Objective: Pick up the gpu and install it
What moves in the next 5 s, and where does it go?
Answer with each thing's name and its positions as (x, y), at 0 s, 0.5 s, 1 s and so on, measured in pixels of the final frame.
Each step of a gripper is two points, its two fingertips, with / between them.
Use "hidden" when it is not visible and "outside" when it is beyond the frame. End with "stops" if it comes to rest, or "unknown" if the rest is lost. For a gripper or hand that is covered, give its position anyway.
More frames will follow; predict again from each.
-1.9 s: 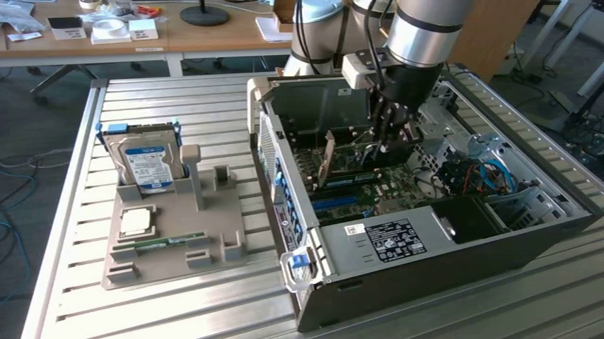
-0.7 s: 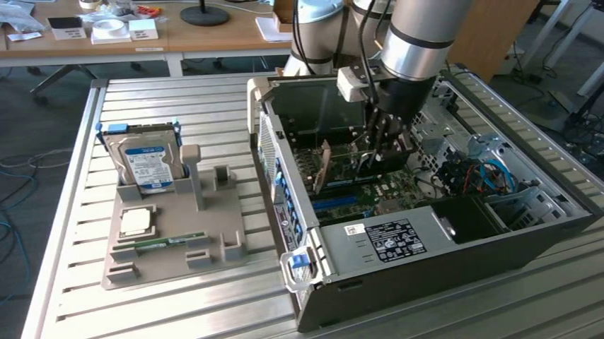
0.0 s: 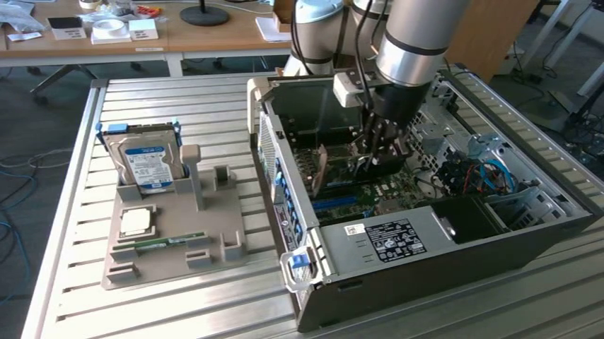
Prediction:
graphics card: (361, 170) (358, 173) (356, 175) (355, 176) (354, 177) (352, 177) stops
gripper: (367, 160)/(371, 168) (365, 162)/(369, 170) (363, 164)/(367, 172) (363, 166)/(367, 173) (362, 166)/(366, 173) (360, 166)/(364, 174) (358, 167)/(362, 174) stops

